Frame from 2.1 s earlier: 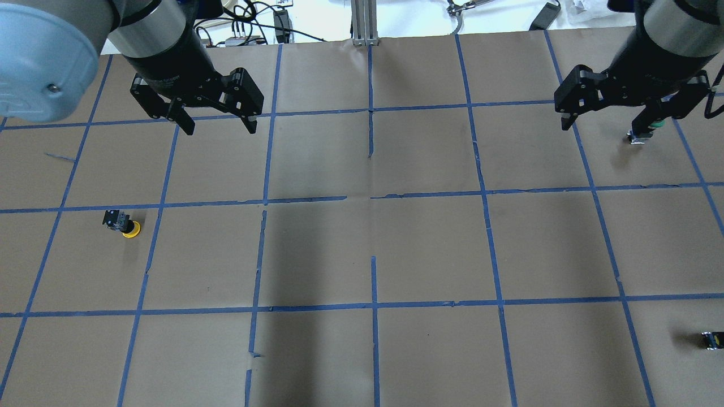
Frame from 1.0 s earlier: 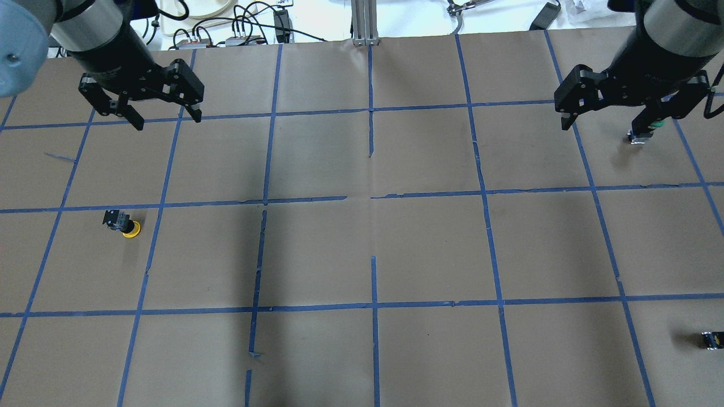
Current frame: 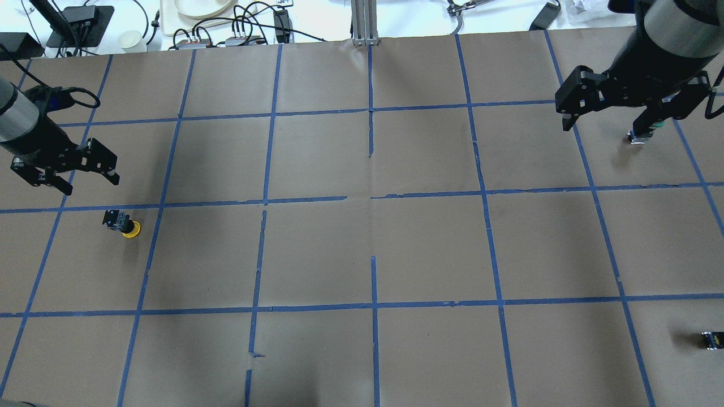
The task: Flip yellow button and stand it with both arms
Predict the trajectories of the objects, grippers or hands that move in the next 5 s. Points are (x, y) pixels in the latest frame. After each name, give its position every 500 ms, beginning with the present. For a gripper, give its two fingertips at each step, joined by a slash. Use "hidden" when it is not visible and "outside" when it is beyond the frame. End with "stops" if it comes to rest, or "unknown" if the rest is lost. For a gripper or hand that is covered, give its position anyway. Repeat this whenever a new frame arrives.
yellow push button: (121, 223) (121, 223) (121, 223) (121, 223) (125, 221) (137, 214) (153, 207) (246, 172) (337, 140) (376, 130) (401, 121)
robot's left gripper: (71, 190)/(115, 180) (81, 214)/(121, 209) (92, 220)/(128, 217) (97, 220)/(132, 217) (103, 219)/(128, 218) (112, 217)/(125, 216) (156, 197)/(168, 195) (248, 165)/(257, 160) (329, 141)/(337, 132) (380, 130)/(387, 118) (394, 122)/(399, 108)
robot's right gripper: (568, 126)/(634, 130) (568, 128)/(634, 132) (568, 136)/(634, 140) (566, 139)/(632, 143) (566, 129)/(632, 137) (557, 120)/(620, 138) (501, 77)/(541, 124) (459, 55)/(477, 111) (442, 63)/(453, 116) (426, 80)/(436, 131) (423, 88)/(434, 140)

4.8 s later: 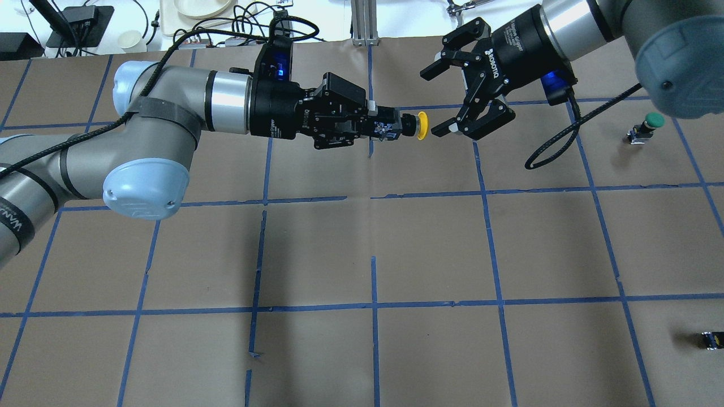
yellow push button: (399, 125) (405, 113) (408, 108) (411, 108) (413, 109) (414, 108) (414, 107) (414, 105) (413, 103) (436, 77) (492, 67)
robot's left gripper: (392, 127)/(397, 114) (397, 114)/(401, 98) (397, 112)/(401, 95) (399, 114)/(403, 97) (401, 115)/(406, 98) (402, 117)/(407, 100) (402, 118)/(407, 101) (402, 119)/(407, 100) (394, 125)/(404, 84) (366, 128)/(389, 84) (305, 124)/(345, 93)
robot's right gripper: (423, 84)/(433, 136) (426, 94)/(438, 147) (426, 94)/(438, 148) (418, 87)/(429, 142) (417, 90)/(426, 139) (414, 99)/(419, 125) (414, 99)/(419, 123) (415, 97)/(419, 121) (416, 97)/(420, 121) (439, 74)/(442, 99) (500, 54)/(503, 79)

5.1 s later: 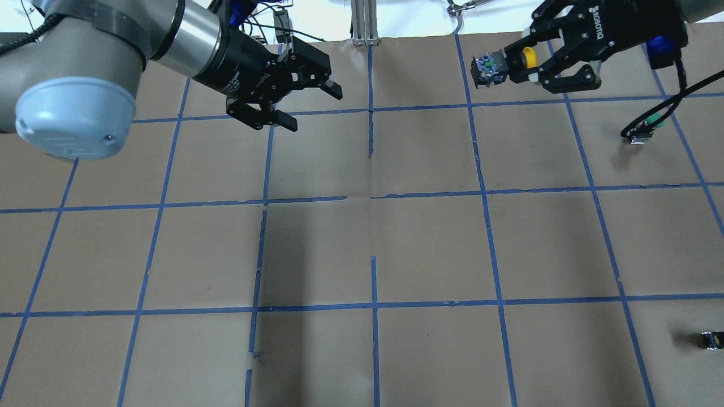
yellow push button: (505, 66) (562, 109) (619, 133) (655, 154) (673, 171) (683, 183) (680, 191) (673, 197) (672, 201) (671, 206) (669, 210)
robot's left gripper: (290, 125)/(332, 97) (213, 132)/(267, 118) (181, 129)/(239, 123) stops
robot's right gripper: (513, 62)/(518, 86) (565, 112)/(582, 128) (608, 124)/(629, 131) (651, 143)/(672, 144) (667, 166)/(686, 165) (678, 174)/(697, 171) (675, 184)/(694, 181) (667, 192)/(685, 189) (666, 197)/(683, 195) (667, 202)/(685, 199) (666, 203)/(684, 201)

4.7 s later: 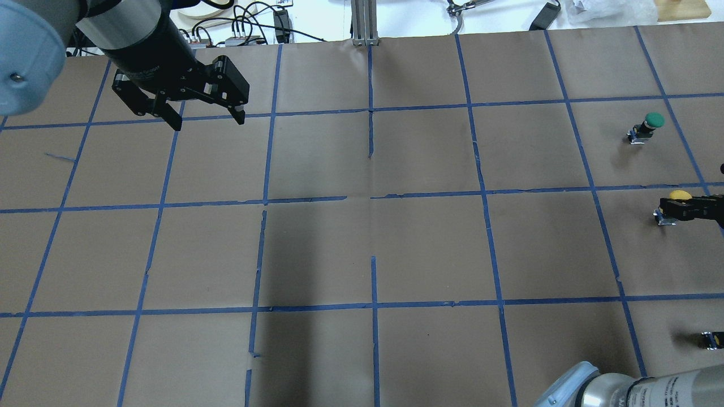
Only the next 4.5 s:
robot's right gripper: (667, 202)/(685, 200) (666, 204)/(684, 201) (663, 204)/(693, 200) (672, 196)/(715, 193) (686, 145)/outside (638, 99)/(691, 100) (538, 92)/(597, 93) (488, 127)/(548, 129) (522, 133)/(585, 138) (529, 139)/(592, 143)

